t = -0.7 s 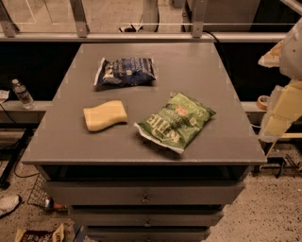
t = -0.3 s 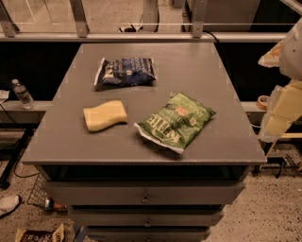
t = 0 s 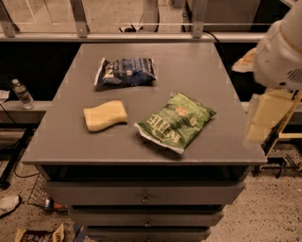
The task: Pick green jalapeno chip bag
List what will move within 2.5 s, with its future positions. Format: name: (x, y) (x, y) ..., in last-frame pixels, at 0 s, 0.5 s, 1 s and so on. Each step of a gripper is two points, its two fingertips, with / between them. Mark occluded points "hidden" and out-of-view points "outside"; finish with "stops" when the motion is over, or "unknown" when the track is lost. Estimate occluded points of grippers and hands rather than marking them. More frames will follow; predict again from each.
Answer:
green jalapeno chip bag: (175, 123) (175, 123) (175, 123) (175, 124) (176, 124) (174, 112)
robot gripper: (233, 69)/(251, 144) (181, 86)/(217, 153) (164, 97)/(200, 151) (165, 105)/(191, 144) (166, 113)/(183, 138) (168, 102)/(178, 118)

